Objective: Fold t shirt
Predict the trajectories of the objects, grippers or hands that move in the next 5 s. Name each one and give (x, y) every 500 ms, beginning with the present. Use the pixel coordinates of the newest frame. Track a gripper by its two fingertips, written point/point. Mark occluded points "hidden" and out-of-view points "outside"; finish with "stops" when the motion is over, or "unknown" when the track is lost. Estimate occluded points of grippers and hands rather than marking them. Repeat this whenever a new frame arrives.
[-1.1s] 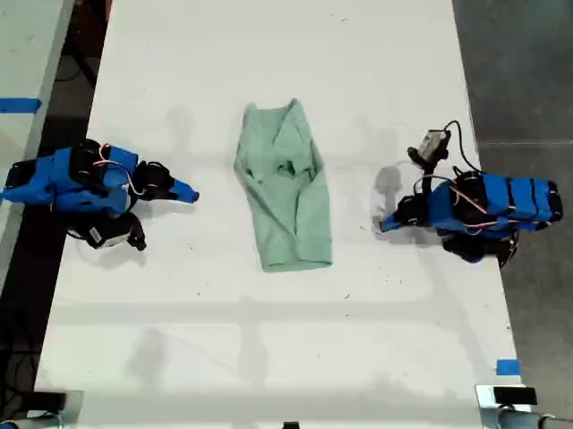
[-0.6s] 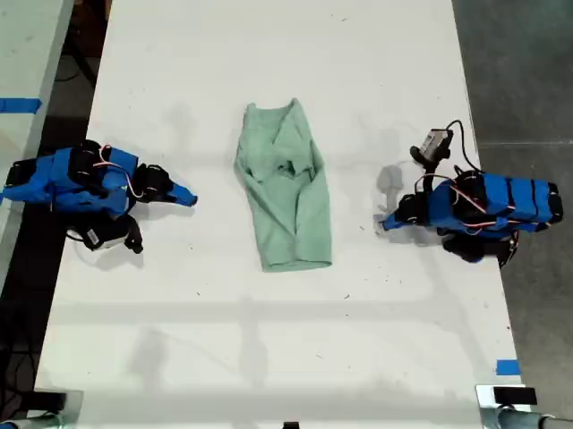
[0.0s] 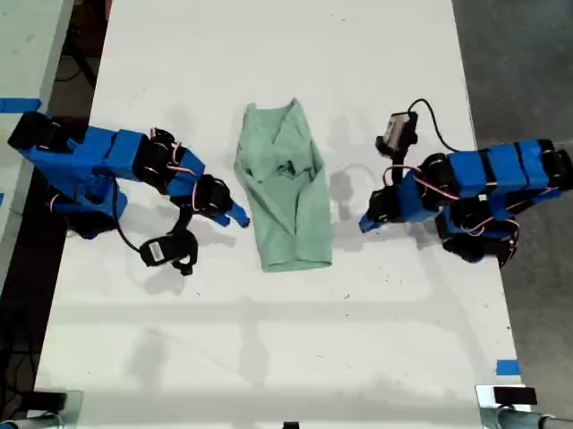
green t-shirt: (286, 186) (285, 186) (282, 185) (281, 185) (275, 189) (273, 183) (273, 170) stops
robot's left gripper: (235, 225)/(243, 226) (260, 258)/(273, 261) (264, 263)/(264, 263) (261, 263)/(262, 263) (253, 272)/(254, 272) (248, 168)/(249, 168) (257, 150)/(257, 150) (244, 138)/(256, 135) (206, 119)/(206, 119) (190, 202)/(190, 202) (198, 213)/(198, 213)
robot's right gripper: (365, 228)/(363, 227) (337, 239)/(324, 240) (334, 245)/(322, 246) (323, 256)/(313, 257) (306, 266)/(304, 266) (295, 172)/(294, 172) (305, 135)/(304, 134) (319, 142)/(302, 137) (355, 151)/(353, 150) (382, 217)/(380, 216) (387, 226)/(385, 226)

